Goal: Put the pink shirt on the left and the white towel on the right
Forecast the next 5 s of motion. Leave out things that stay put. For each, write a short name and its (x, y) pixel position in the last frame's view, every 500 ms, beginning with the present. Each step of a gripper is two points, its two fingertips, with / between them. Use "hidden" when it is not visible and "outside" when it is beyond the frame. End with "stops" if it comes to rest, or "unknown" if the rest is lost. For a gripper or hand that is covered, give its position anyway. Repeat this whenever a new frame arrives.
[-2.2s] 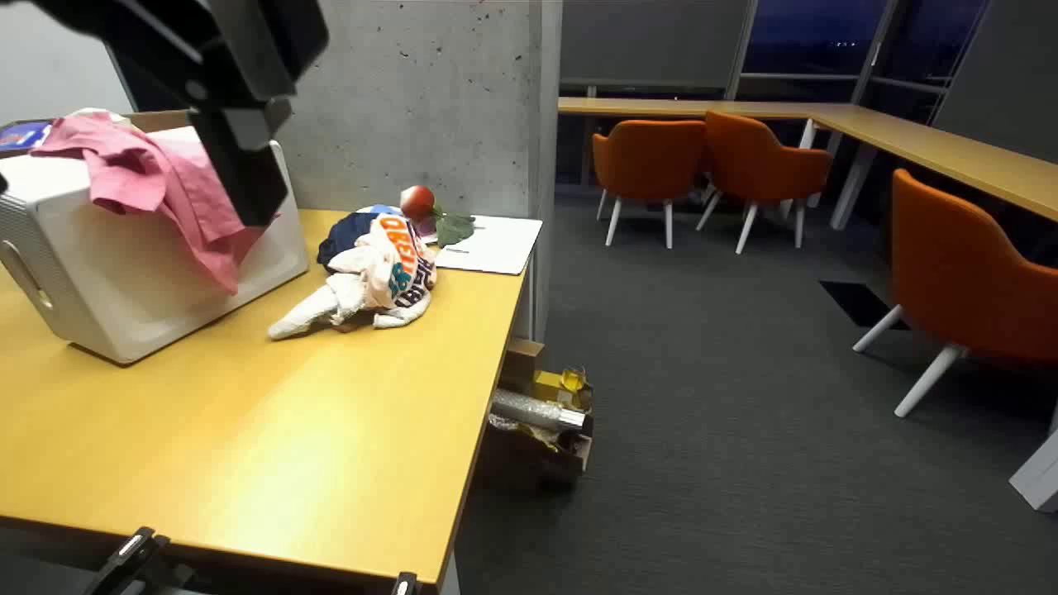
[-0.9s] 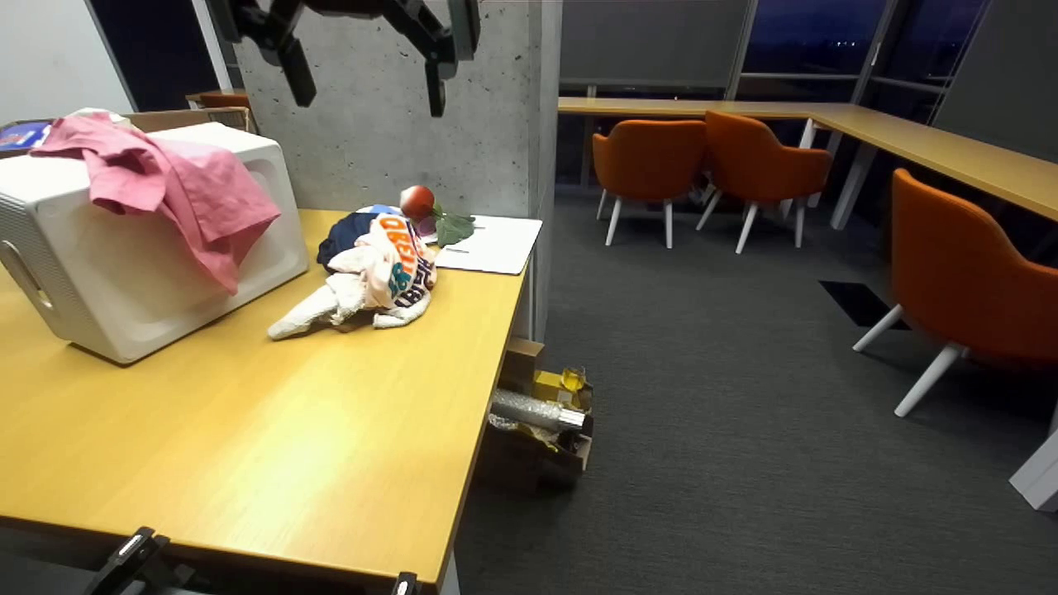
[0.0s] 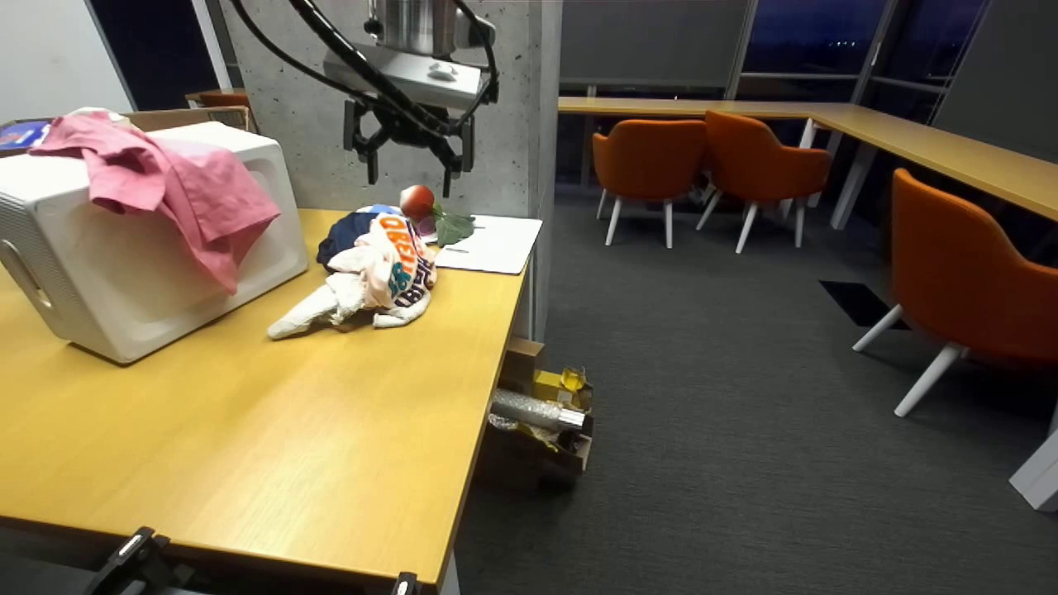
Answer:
light pink shirt with printed lettering: (387, 264) (387, 264) (387, 264) (387, 266) (387, 267) (387, 266) (381, 231) (327, 189) (188, 198) (103, 264) (121, 329)
gripper: (444, 196)/(377, 185) (439, 235)/(381, 230) (420, 257)/(365, 253) (405, 274)/(365, 271) (390, 279)/(380, 278) (386, 260)/(384, 260) (371, 184)/(370, 184) (297, 67)/(295, 67) outside outside outside

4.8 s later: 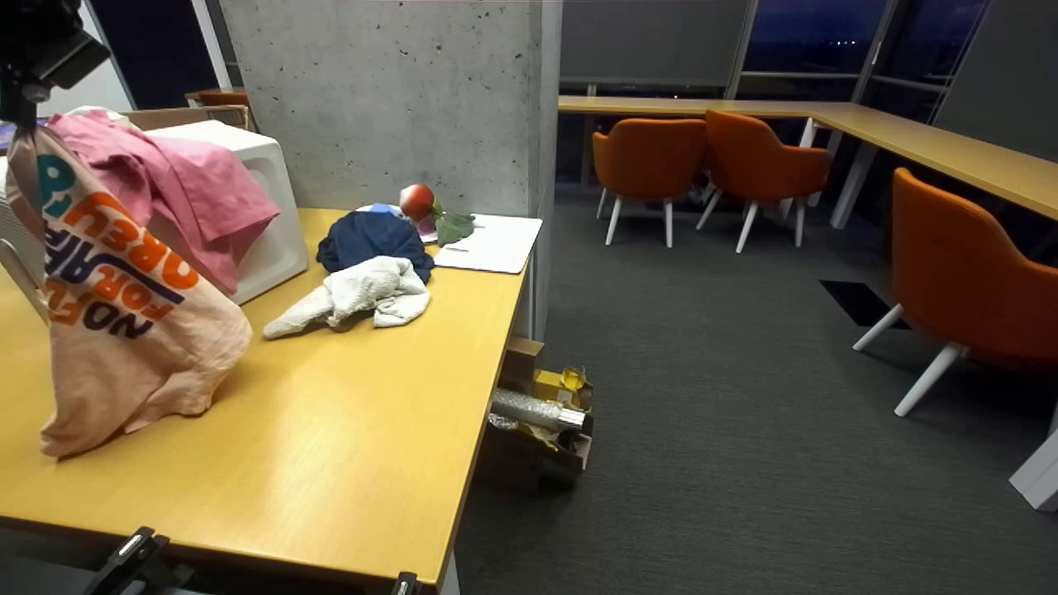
light pink shirt with printed lettering: (126, 306) (113, 364) (103, 415) stops
gripper: (20, 124)/(18, 124) outside outside (195, 113)/(99, 108) (340, 139)/(271, 142) (347, 156)/(280, 159) (374, 253)/(319, 256) (364, 264)/(312, 269) (367, 298)/(323, 302) (354, 304)/(337, 306) (341, 290)/(338, 291)

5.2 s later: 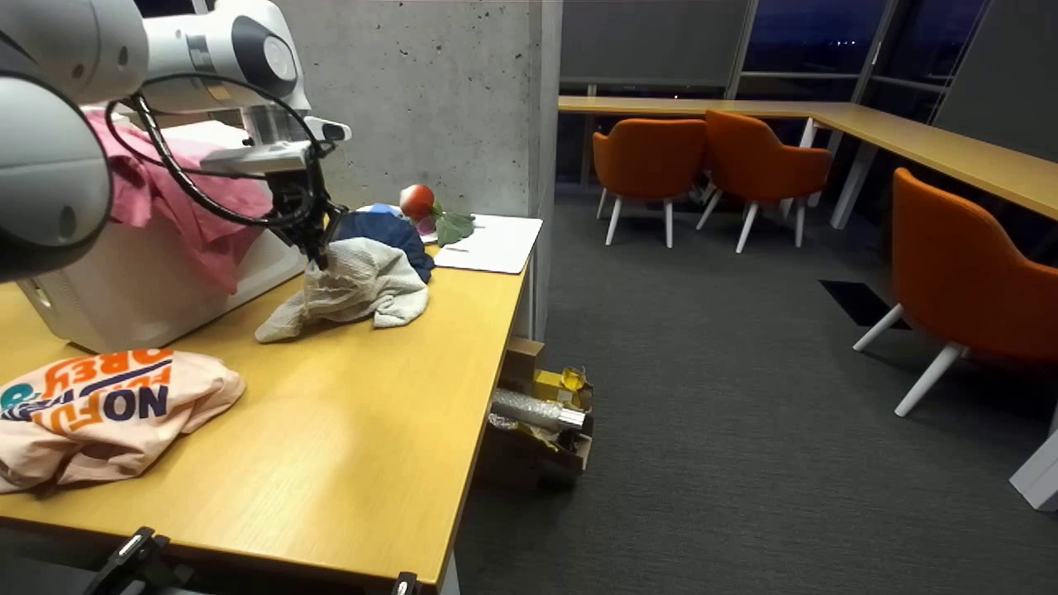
white towel: (350, 291) (294, 284) (242, 289) (219, 300) (214, 321) (265, 396) (334, 472) (375, 517) (384, 506) (385, 461) (378, 444)
gripper: (322, 269)/(319, 269) (221, 227)/(218, 228) (152, 188)/(150, 190) (102, 182)/(103, 185) (94, 194)/(99, 199) (156, 244)/(163, 248) (372, 408)/(377, 410) (524, 539)/(526, 535) (529, 431)/(530, 428) (426, 320)/(426, 317) (364, 350)/(364, 348)

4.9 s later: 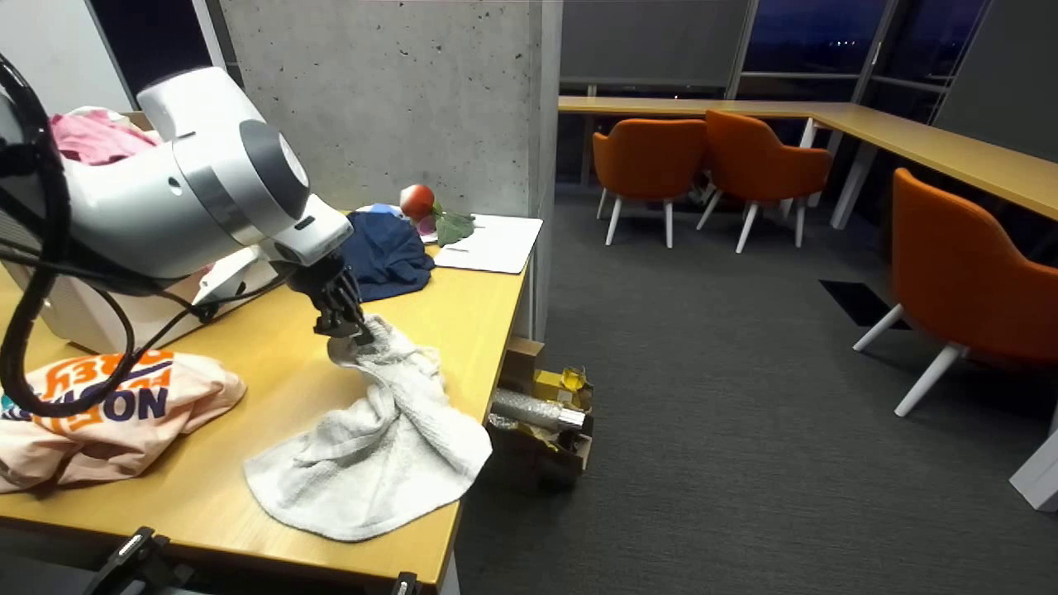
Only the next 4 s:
gripper: (366, 340)/(367, 338) (364, 360)/(365, 343) (366, 292)/(361, 254) (409, 283)/(395, 245) (420, 276)/(399, 245) (406, 276)/(381, 250) (405, 284)/(378, 260) (404, 304)/(376, 281) (402, 318)/(374, 296)

